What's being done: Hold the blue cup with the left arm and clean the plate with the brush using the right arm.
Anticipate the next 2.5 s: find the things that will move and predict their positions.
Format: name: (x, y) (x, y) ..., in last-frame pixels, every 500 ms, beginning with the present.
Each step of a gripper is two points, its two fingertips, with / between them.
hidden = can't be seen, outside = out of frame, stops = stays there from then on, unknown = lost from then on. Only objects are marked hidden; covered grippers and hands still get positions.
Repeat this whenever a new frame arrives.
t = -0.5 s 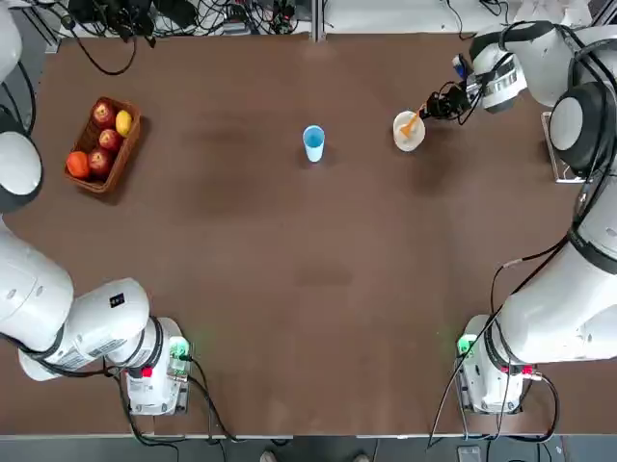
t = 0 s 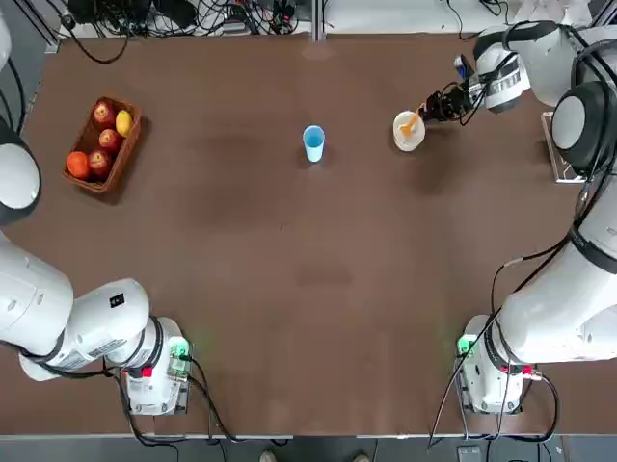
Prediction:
right gripper: (419, 110)/(422, 117) (420, 98)/(431, 113) (428, 78)/(443, 95) (454, 47)/(479, 62) outside outside

